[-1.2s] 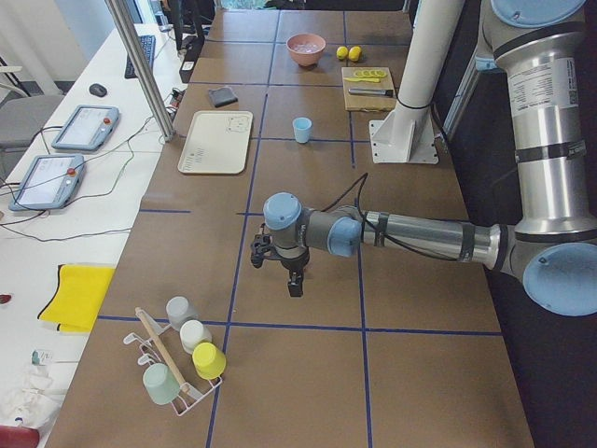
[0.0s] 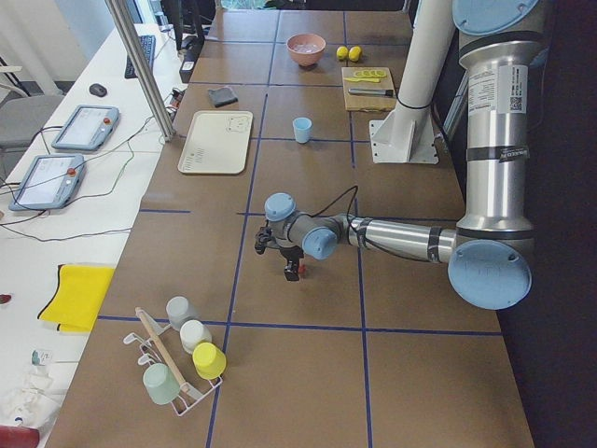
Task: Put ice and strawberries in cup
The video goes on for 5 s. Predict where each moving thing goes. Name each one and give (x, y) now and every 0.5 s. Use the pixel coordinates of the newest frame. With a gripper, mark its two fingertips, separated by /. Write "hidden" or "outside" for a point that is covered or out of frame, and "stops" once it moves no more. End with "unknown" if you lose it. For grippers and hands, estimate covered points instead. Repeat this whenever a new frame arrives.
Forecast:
robot's left gripper: (297, 279)/(302, 258) (299, 274)/(301, 265) (300, 250)/(301, 242) (295, 172)/(295, 165) (306, 134)/(305, 127) (304, 122)/(304, 115) (303, 121)/(302, 114) (299, 127)/(299, 108) (292, 151)/(296, 134) (285, 203)/(297, 183) (278, 294)/(292, 264)

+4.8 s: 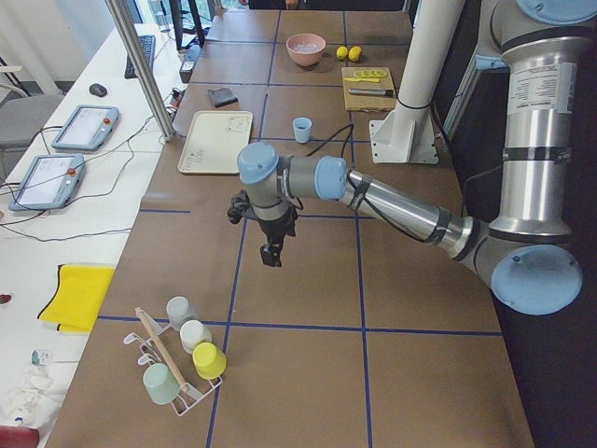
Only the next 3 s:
robot's left gripper: (279, 264)/(292, 237) (287, 328)/(300, 294) (308, 339)/(318, 303) (307, 338)/(316, 303) (297, 339)/(301, 303) (292, 341)/(297, 305) (292, 338)/(298, 303)

